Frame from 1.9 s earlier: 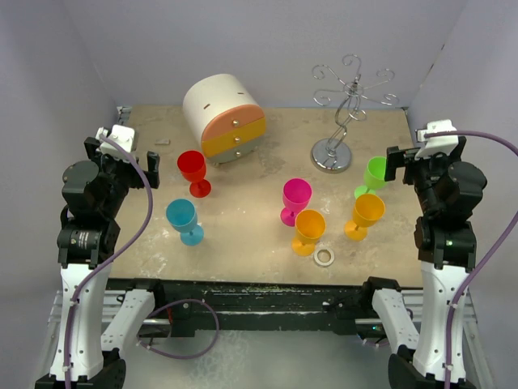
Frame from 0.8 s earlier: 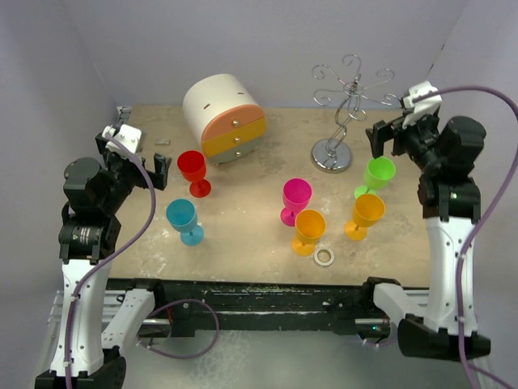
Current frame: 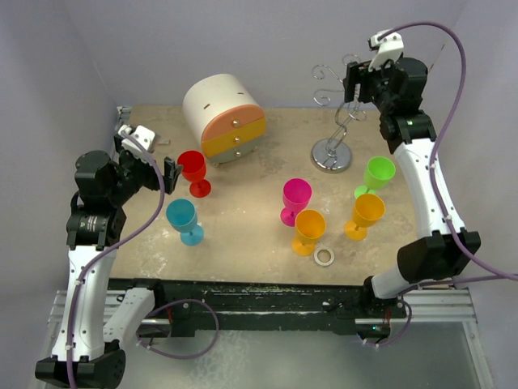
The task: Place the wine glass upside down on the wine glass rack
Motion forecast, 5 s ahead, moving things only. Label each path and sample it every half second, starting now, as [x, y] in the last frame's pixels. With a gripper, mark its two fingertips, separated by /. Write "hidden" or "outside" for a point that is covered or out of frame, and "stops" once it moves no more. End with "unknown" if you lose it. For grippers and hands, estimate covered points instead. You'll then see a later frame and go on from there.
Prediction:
chrome wine glass rack: [345, 120] [345, 120] [345, 120] [341, 119] [334, 117] [322, 121] [298, 129] [289, 136] stops
robot's left gripper: [152, 149]/[182, 165] [158, 150]/[186, 166] [158, 150]/[186, 166] [158, 150]/[186, 166] [158, 150]/[186, 166] [159, 150]/[186, 166] [159, 150]/[186, 166] [158, 150]/[186, 167] [160, 157]/[186, 169] [169, 156]/[186, 162] [183, 162]/[185, 162]
robot's right gripper: [344, 80]/[371, 73] [348, 82]/[365, 80] [349, 80]/[359, 79] [352, 78]/[354, 78] [341, 79]/[343, 79] [330, 83]/[332, 82] [304, 91]/[305, 90] [287, 100]/[289, 100] [276, 104]/[296, 95] [286, 98]/[311, 82] [288, 105]/[313, 87]

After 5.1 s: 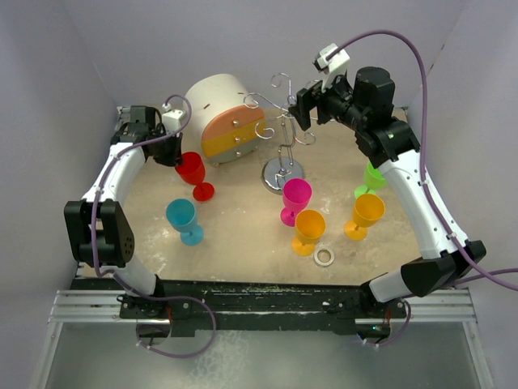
red wine glass: [193, 174] [173, 136] [191, 91] [209, 86] [216, 90] [219, 99] [241, 85] [307, 41] [329, 53] [321, 78] [315, 87]
robot's left gripper: [183, 163]/[183, 163] [153, 121]/[153, 121] [167, 78]/[167, 78] [186, 72]/[186, 72] [195, 75]/[195, 75] [199, 82]/[202, 85] [175, 75]/[198, 91] [157, 72]/[188, 90] [157, 73]/[188, 91] stops
robot's right gripper: [289, 108]/[314, 89] [285, 116]/[306, 93] [271, 112]/[286, 95] [256, 104]/[266, 97] [249, 101]/[254, 98] [255, 97]/[255, 97] [279, 78]/[279, 78] [352, 35]/[352, 35] [365, 39]/[365, 39] [342, 57]/[342, 57] [327, 62]/[327, 62]

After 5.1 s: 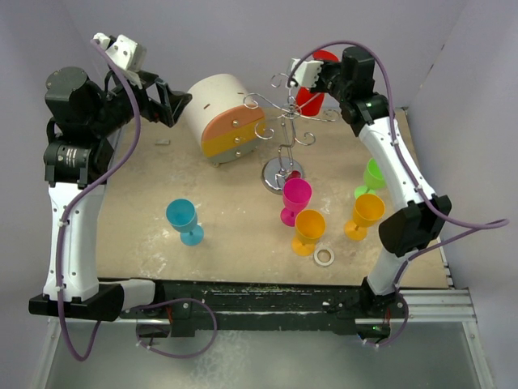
red wine glass: [314, 88] [310, 94] [306, 101] [306, 107] [310, 111] [315, 113] [318, 109] [321, 107] [319, 105] [313, 107] [310, 110]
robot's right gripper: [326, 63]/[326, 63] [317, 68]/[317, 68] [309, 75]/[309, 75] [309, 81]/[309, 81] [315, 86]/[315, 86] [321, 86]/[321, 86] [324, 83]/[324, 83] [328, 82]/[328, 82] [327, 77]/[327, 77] [319, 81]/[319, 81] [317, 85]/[317, 85]

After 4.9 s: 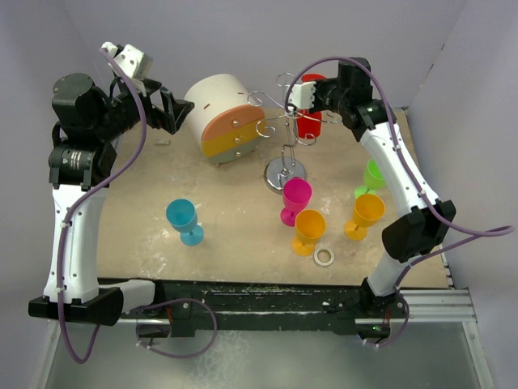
blue wine glass: [185, 221] [185, 221] [185, 221] [185, 221] [185, 221] [185, 222] [188, 216] [199, 168] [211, 132] [222, 101] [223, 99]
robot's left gripper: [163, 83]/[193, 102] [163, 85]/[193, 105] [163, 89]/[193, 108] [159, 112]/[188, 131] [169, 168]/[187, 188] [179, 201]/[185, 210] [180, 207]/[180, 207] [185, 151]/[185, 151] [188, 106]/[188, 106] [196, 87]/[196, 87] [196, 85]/[196, 85]
robot's right gripper: [317, 84]/[317, 84] [318, 87]/[318, 85] [318, 90]/[318, 88] [320, 99]/[321, 90] [330, 111]/[341, 89] [336, 120]/[349, 99] [337, 121]/[351, 100] [335, 120]/[357, 93] [295, 113]/[308, 92] [264, 109]/[272, 98] [261, 101]/[266, 96]

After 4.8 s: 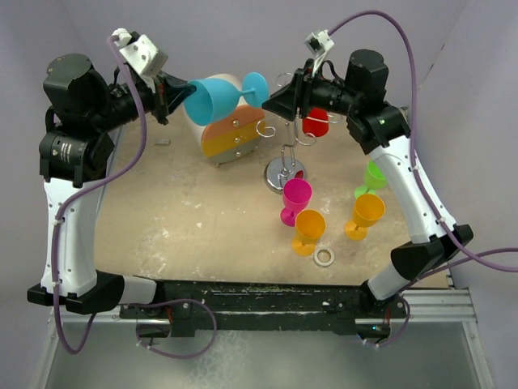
blue wine glass: [223, 99] [223, 100] [223, 102] [239, 88] [263, 62] [276, 48] [277, 53] [272, 56] [268, 62] [266, 78] [270, 92]
robot's left gripper: [196, 85]/[196, 85] [197, 87]/[197, 87] [196, 88]/[198, 90] [177, 84]/[200, 109] [144, 79]/[180, 106] [145, 83]/[179, 109] [147, 83]/[181, 109] [148, 83]/[182, 110] stops
robot's right gripper: [262, 104]/[269, 97] [261, 96]/[264, 94] [260, 96]/[260, 96] [273, 86]/[273, 86] [310, 51]/[310, 51] [316, 33]/[316, 33] [312, 31]/[312, 31] [299, 33]/[299, 33] [290, 38]/[290, 38] [279, 52]/[279, 52] [277, 70]/[277, 70]

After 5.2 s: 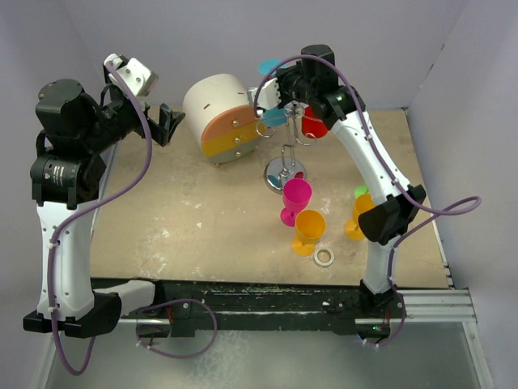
blue wine glass: [272, 96] [274, 96] [276, 98] [277, 97] [278, 97] [279, 96] [283, 94] [286, 92] [285, 89] stops
robot's left gripper: [152, 85]/[184, 112] [153, 86]/[185, 112] [154, 88]/[186, 114] [154, 88]/[186, 114] [155, 88]/[186, 115] [156, 88]/[186, 116] [157, 88]/[187, 115] [160, 90]/[190, 116] stops
robot's right gripper: [277, 72]/[277, 72] [282, 73]/[282, 73] [289, 74]/[289, 74] [295, 74]/[295, 74] [300, 73]/[300, 73] [303, 75]/[303, 75] [308, 76]/[308, 76] [312, 74]/[312, 74] [313, 71]/[313, 71] [306, 67]/[306, 67] [299, 65]/[299, 65]

